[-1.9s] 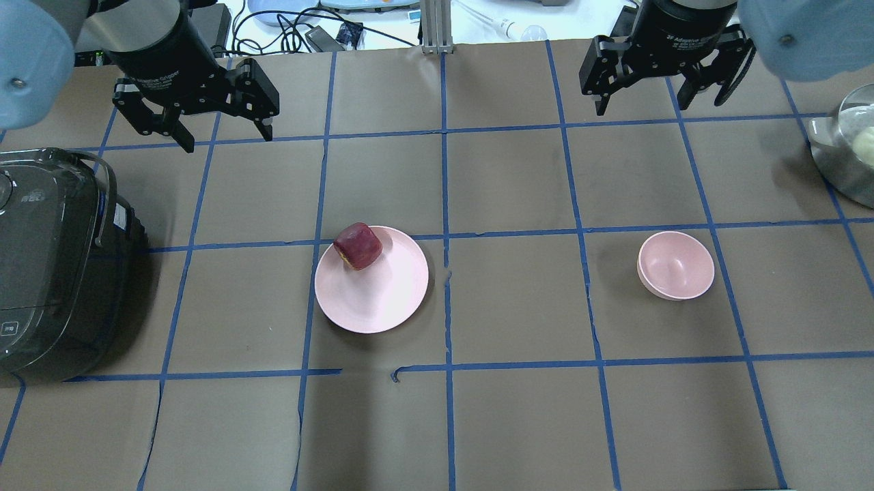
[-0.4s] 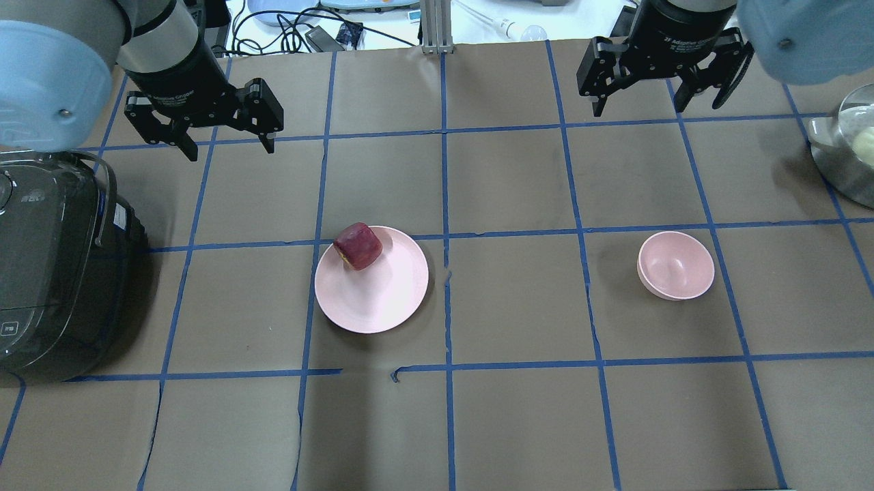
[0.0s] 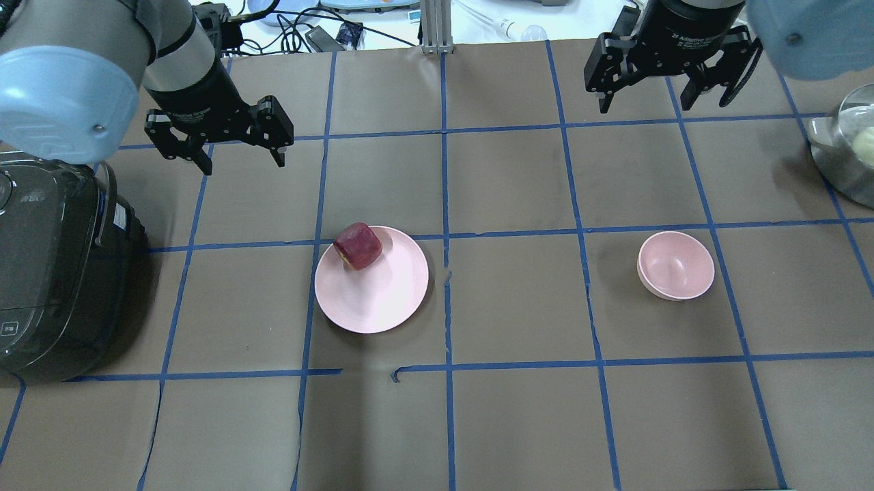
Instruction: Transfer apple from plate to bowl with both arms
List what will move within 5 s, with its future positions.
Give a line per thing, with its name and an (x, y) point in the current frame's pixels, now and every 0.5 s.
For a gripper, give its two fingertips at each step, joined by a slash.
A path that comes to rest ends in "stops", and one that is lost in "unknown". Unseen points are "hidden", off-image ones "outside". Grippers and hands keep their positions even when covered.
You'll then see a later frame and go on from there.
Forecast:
red apple: (358, 245) (358, 245) (358, 245) (358, 245) (358, 245) (359, 245) (359, 245) (372, 234) (375, 219) (366, 211) (366, 206)
small pink bowl: (676, 266) (676, 266) (676, 266) (676, 266) (676, 266) (676, 266) (676, 266) (667, 246) (635, 220) (568, 238) (527, 249)
robot's left gripper: (220, 173)/(285, 164) (258, 185)/(315, 168) (299, 197)/(345, 169) (314, 217)/(354, 186) (322, 246)/(361, 216) (331, 251)/(368, 221) (337, 257)/(375, 228) (357, 250)/(386, 229) (357, 225)/(390, 206) (346, 204)/(384, 191) (348, 205)/(386, 196)
robot's right gripper: (609, 104)/(684, 103) (611, 103)/(686, 105) (609, 100)/(683, 103) (660, 113)/(732, 119) (700, 187)/(760, 193) (687, 250)/(732, 253) (687, 262)/(708, 264) (698, 255)/(700, 255) (662, 218)/(664, 218) (578, 232)/(580, 233) (551, 249)/(565, 251)

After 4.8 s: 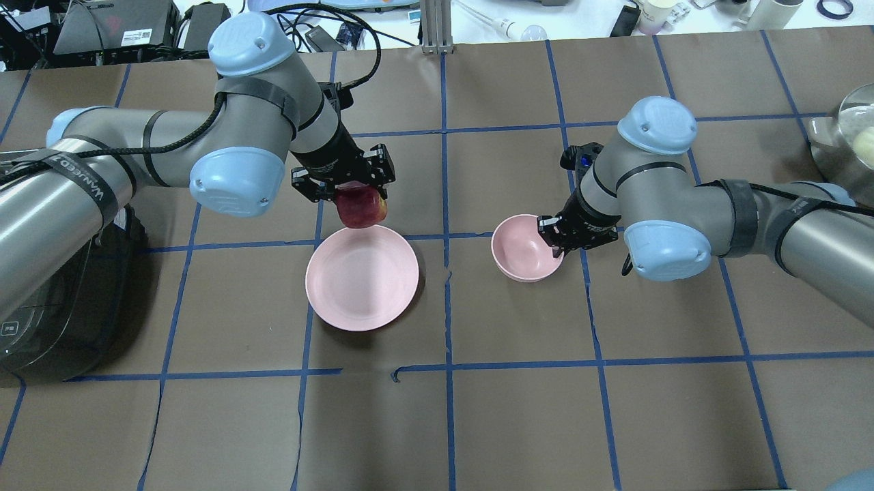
red apple: (361, 206) (375, 206) (393, 207) (455, 216) (517, 225) (531, 239) (528, 250) (526, 258) stops
robot's left gripper: (345, 205)/(382, 195) (356, 203)/(395, 199) (402, 194)/(443, 189) (462, 208)/(502, 200) (498, 222)/(536, 211) (510, 236)/(548, 227) (508, 246)/(545, 237) (497, 242)/(545, 232) (474, 209)/(528, 204) (374, 168)/(433, 165) (277, 168)/(345, 164)
robot's right gripper: (559, 246)/(561, 246) (545, 233)/(583, 237) (574, 178)/(630, 181) (605, 148)/(675, 150) (612, 119)/(688, 120) (612, 94)/(688, 95) stops

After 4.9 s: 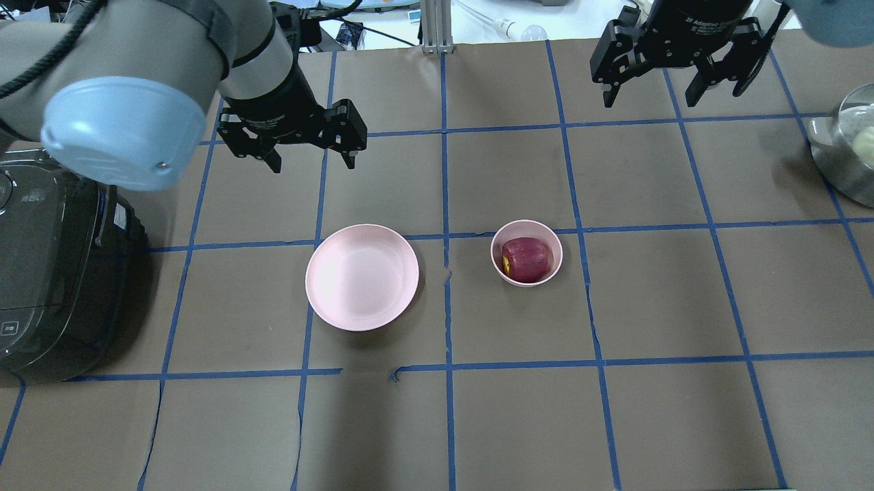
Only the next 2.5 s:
robot's left gripper: (283, 168)/(350, 163) (249, 166)/(324, 161) (249, 160)/(323, 155) (249, 162)/(323, 158) (239, 153)/(313, 155) (240, 140)/(312, 142)

